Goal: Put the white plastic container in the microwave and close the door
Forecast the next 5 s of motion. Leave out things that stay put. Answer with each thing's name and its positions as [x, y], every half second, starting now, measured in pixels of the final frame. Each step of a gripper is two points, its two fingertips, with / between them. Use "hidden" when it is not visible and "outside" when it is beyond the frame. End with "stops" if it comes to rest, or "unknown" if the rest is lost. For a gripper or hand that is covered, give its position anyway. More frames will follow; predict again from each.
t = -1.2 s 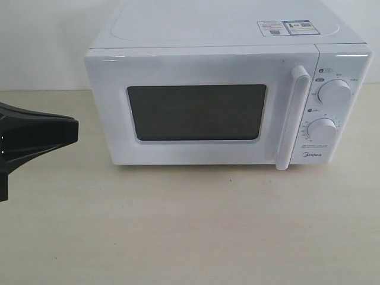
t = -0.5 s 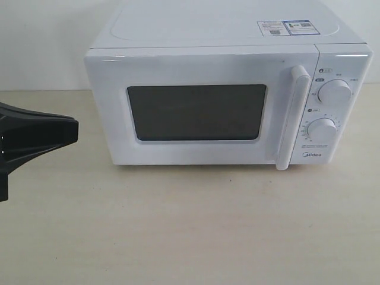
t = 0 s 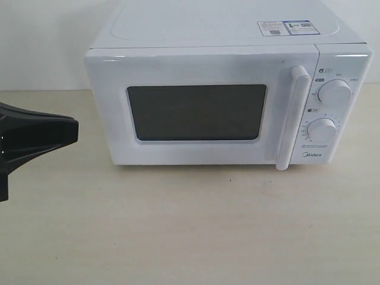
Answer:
robot's left gripper: [78, 128]/[79, 129] [78, 128]/[79, 129] [78, 128]/[79, 129] [78, 128]/[79, 129] outside outside outside outside stops

